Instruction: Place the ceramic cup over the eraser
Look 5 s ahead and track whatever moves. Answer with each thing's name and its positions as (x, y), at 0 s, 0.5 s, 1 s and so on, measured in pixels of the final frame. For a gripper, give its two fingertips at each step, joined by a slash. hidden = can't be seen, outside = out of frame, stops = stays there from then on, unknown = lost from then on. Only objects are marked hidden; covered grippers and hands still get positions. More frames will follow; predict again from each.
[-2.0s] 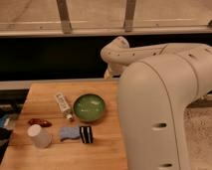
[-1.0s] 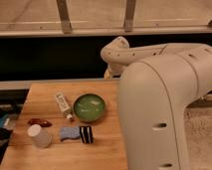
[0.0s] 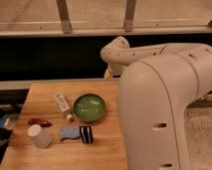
robot's right gripper: (107, 80)/(128, 76) (102, 81)/(122, 77) (83, 91)/(103, 83) (80, 92)/(100, 84) (73, 96)/(92, 85) (55, 108)/(75, 94) (56, 108)/(75, 94) (45, 120)/(64, 102) (27, 138)/(46, 115) (16, 147)/(34, 122) (17, 147)/(34, 121)

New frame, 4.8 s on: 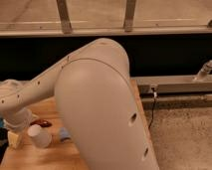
white cup: (40, 136) (40, 136) (40, 136) (40, 136) (40, 136) (39, 137) (38, 137) (38, 135) (41, 123) (51, 111) (67, 107)
robot's right gripper: (17, 147)/(35, 121) (17, 147)/(35, 121) (15, 148)/(32, 124) (21, 148)/(38, 124) (25, 148)/(42, 125) (32, 142)/(41, 130) (35, 136)/(36, 135) (33, 134)/(34, 132) (35, 123)/(36, 121) (47, 106)/(48, 105) (63, 102)/(64, 101)

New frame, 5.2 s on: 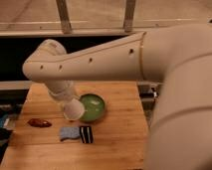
white cup: (72, 108) (86, 121) (86, 130) (78, 128) (81, 127) (81, 127) (81, 128) (84, 124) (83, 126) stops
robot's right gripper: (71, 104)/(72, 102) (87, 114)/(88, 113) (85, 124)/(87, 123) (77, 122)/(78, 121) (80, 121)/(81, 120) (80, 122)/(82, 120) (80, 122)/(82, 120) (84, 118)/(86, 117) (83, 120)/(85, 119) (79, 124)/(87, 118) (71, 128)/(94, 112)

